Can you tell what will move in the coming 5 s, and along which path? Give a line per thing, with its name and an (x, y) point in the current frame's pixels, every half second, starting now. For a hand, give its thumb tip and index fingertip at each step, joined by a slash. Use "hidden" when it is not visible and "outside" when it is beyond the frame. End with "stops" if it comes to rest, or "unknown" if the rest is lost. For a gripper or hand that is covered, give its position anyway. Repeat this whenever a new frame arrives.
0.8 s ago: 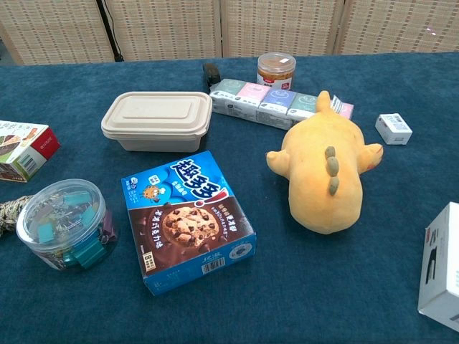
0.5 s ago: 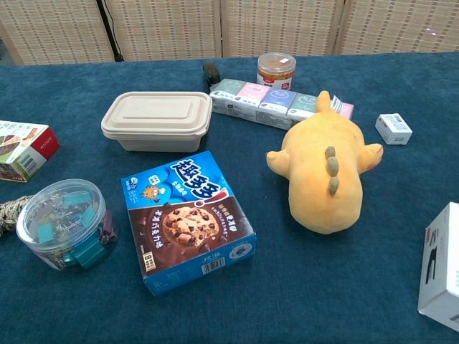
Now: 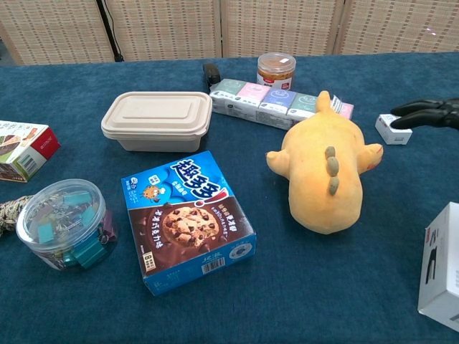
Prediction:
yellow plush dinosaur: (325, 168) (325, 168) (325, 168) (325, 167) (325, 164) (325, 155) (326, 152) (326, 160) (326, 167) (328, 152) (330, 146)
five-fingered robot hand: (458, 208)/(390, 125) (417, 210)/(328, 128) (374, 229)/(284, 148) (353, 242)/(273, 163) (345, 228)/(276, 152) (339, 203)/(281, 132) (340, 188)/(283, 122) (354, 201)/(277, 127) (359, 244)/(274, 165) (344, 197)/(283, 133) (344, 157)/(297, 109)

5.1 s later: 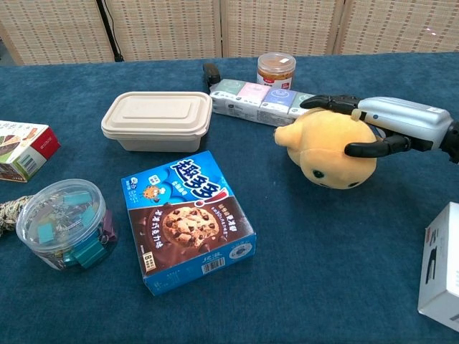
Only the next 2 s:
yellow plush dinosaur: (330, 145) (326, 160) (324, 166) stops
five-fingered robot hand: (345, 150)/(301, 105) (352, 162)/(284, 104) (386, 184)/(295, 107) (458, 129)/(377, 59) outside

